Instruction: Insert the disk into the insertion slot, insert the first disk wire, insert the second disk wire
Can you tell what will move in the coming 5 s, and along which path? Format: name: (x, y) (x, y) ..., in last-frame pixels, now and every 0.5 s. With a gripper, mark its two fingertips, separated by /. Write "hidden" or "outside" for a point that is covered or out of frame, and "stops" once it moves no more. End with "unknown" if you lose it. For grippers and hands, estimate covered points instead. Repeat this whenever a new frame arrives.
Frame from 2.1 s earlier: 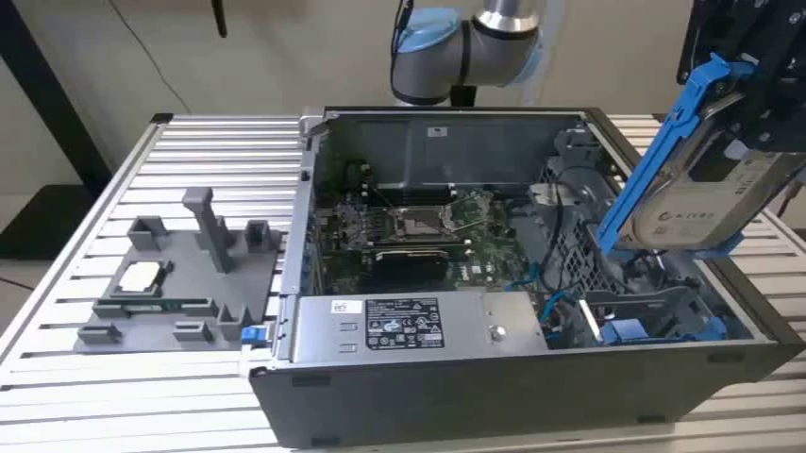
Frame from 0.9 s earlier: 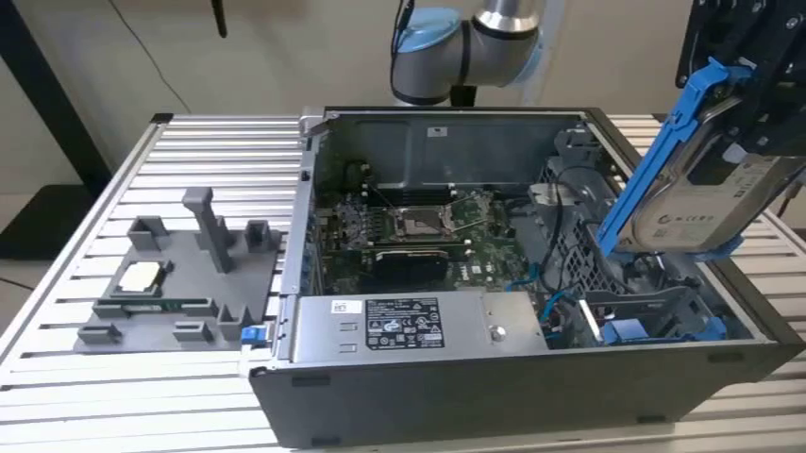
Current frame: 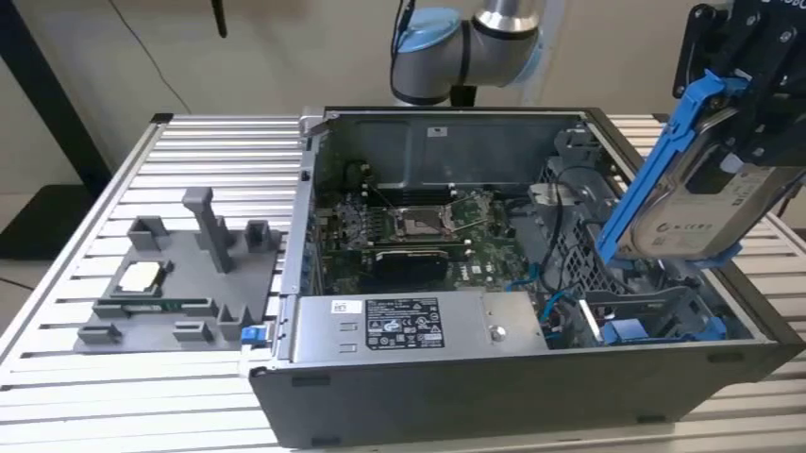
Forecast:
hard disk in blue caddy: (707, 185) (705, 190) (704, 195) (703, 199) (702, 203) (701, 207) (701, 213) (700, 218) (699, 218) stops
gripper: (680, 170)/(699, 190) (679, 176)/(698, 195) (678, 180)/(697, 200) (677, 185)/(696, 204) (678, 188)/(697, 208) (679, 192)/(697, 212) (679, 197)/(698, 217) (678, 202)/(697, 221) stops

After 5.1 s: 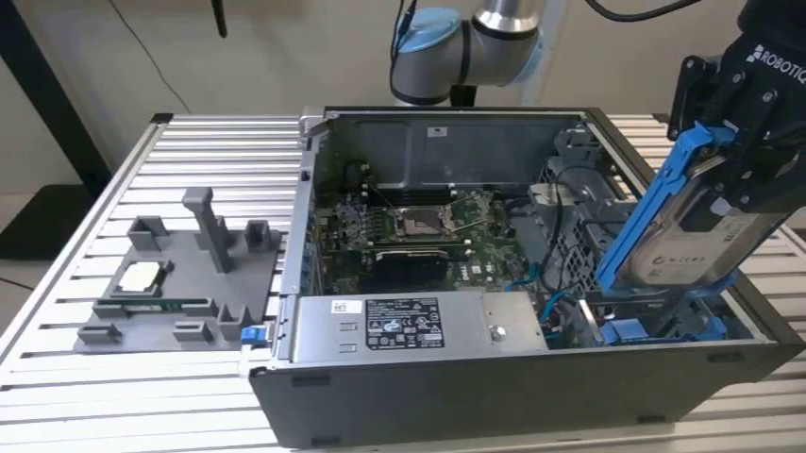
hard disk in blue caddy: (696, 224) (695, 228) (693, 231) (691, 234) (689, 239) (686, 243) (684, 247) (681, 251) (678, 254) stops
gripper: (676, 207)/(693, 227) (674, 210)/(691, 230) (672, 213)/(689, 233) (671, 217)/(688, 237) (670, 220)/(687, 241) (668, 225)/(685, 245) (667, 229)/(683, 249) (665, 233)/(681, 253) (663, 237)/(679, 257) stops

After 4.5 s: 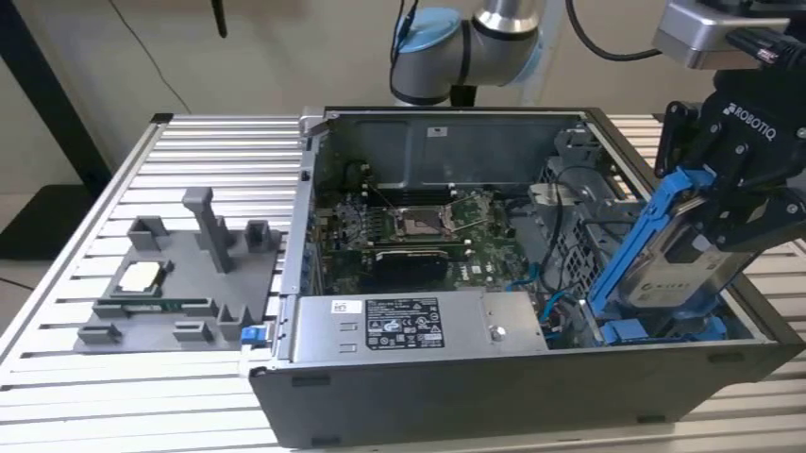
hard disk in blue caddy: (678, 255) (676, 258) (674, 260) (673, 263) (671, 266) (666, 272) (661, 279) (657, 286) (635, 323) (626, 338) (626, 338)
gripper: (663, 238)/(679, 259) (662, 239)/(678, 260) (661, 242)/(677, 262) (659, 245)/(674, 265) (655, 250)/(670, 270) (651, 256)/(666, 276) (648, 262)/(662, 282) (646, 263)/(661, 284) (646, 256)/(665, 284) (647, 251)/(667, 279) (643, 241)/(661, 269)

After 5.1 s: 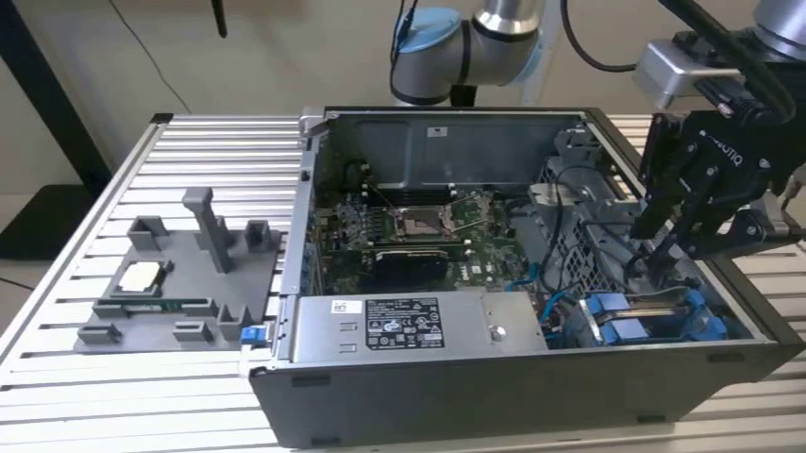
gripper: (642, 238)/(660, 266) (638, 224)/(653, 252) (639, 218)/(654, 246) (644, 215)/(660, 243) (641, 210)/(657, 237) (635, 207)/(651, 233) (636, 214)/(652, 239) (637, 218)/(648, 236) (640, 225)/(647, 235) stops

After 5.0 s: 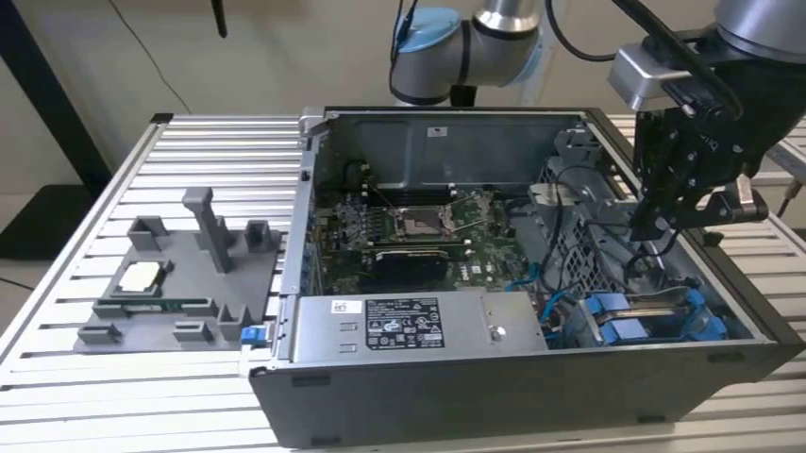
black disk wire: (608, 226) (610, 227) (612, 228) (614, 230) (616, 232) (619, 233) (622, 235) (625, 236) (628, 237) stops
gripper: (642, 228)/(647, 235) (644, 230)/(649, 237) (647, 233)/(653, 241) (650, 238)/(655, 246) (652, 244)/(658, 251) (655, 249)/(660, 257) (659, 254)/(664, 262) (663, 259)/(668, 267) (665, 264)/(670, 272) (667, 268)/(672, 276) (670, 274)/(676, 282)

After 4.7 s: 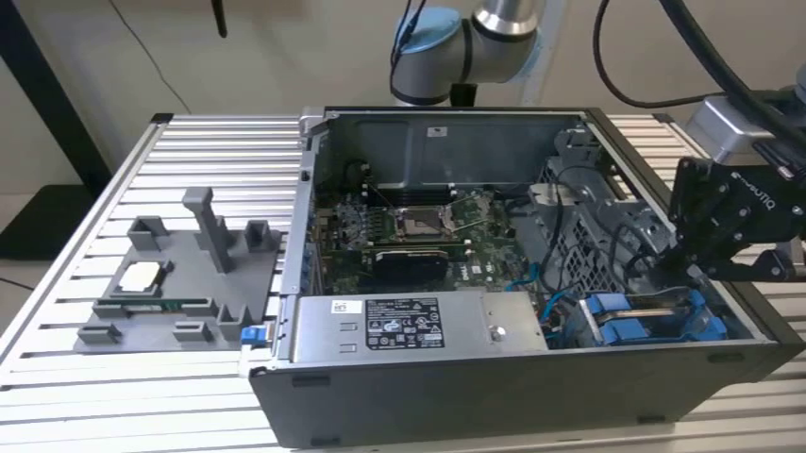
gripper: (668, 270)/(673, 279) (670, 276)/(676, 285) (670, 280)/(675, 289) (669, 283)/(675, 291) stops

